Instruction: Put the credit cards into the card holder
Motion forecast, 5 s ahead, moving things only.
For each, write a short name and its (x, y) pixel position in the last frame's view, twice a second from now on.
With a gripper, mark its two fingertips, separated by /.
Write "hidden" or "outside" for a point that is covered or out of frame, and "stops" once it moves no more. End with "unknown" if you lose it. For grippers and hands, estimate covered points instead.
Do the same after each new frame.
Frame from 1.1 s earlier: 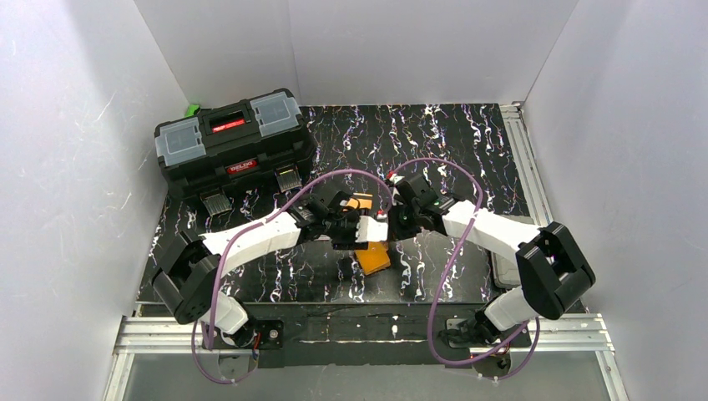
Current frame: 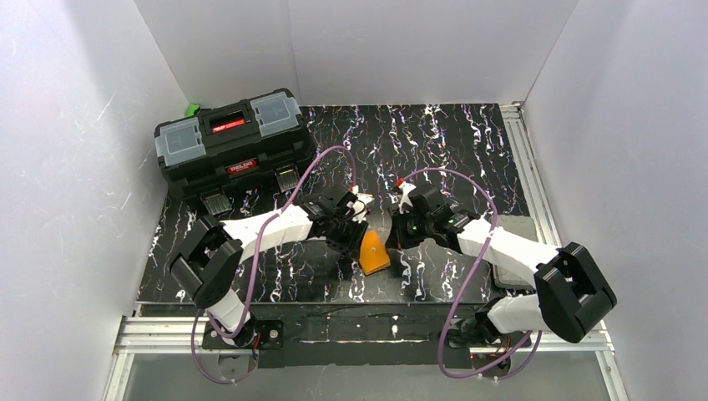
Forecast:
robot's right gripper: (387, 244)/(387, 244) (385, 240)/(397, 237) (384, 241)/(394, 238) (383, 238)/(390, 237) (381, 239)/(388, 237) (385, 239)/(385, 239) (382, 241)/(382, 241) (371, 250)/(371, 250) (366, 250)/(366, 250) (373, 251)/(373, 251) (376, 255)/(381, 253)

